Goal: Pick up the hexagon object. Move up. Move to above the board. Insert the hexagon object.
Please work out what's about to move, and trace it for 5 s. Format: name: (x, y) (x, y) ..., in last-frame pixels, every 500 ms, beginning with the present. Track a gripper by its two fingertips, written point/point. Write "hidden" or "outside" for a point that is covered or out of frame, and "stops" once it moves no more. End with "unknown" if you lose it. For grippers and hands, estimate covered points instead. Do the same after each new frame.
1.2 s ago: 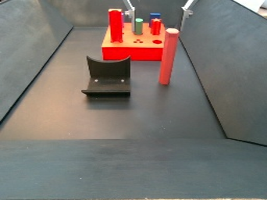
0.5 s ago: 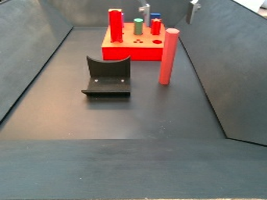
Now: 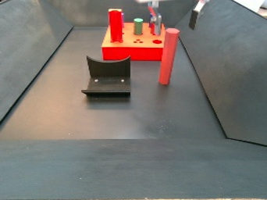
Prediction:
red hexagonal peg: (169, 56) (169, 56) (169, 56) (169, 55) (170, 54) (172, 41) (172, 28) (170, 18) (168, 8) (161, 2) (162, 5)
gripper: (159, 35)/(189, 30) (156, 48)/(184, 43) (156, 50)/(184, 44) (164, 47)/(176, 45) (166, 44)/(179, 42) (167, 35)/(180, 33) (167, 13)/(182, 12) outside outside outside outside

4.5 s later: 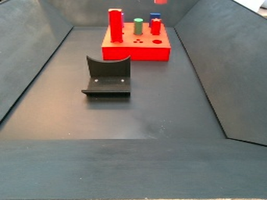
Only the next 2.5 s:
red hexagonal peg: (161, 2) (162, 5) (163, 8) (163, 11) (161, 15) (159, 20)
gripper: outside outside outside outside (158, 2)/(170, 2) (154, 8)/(166, 8)

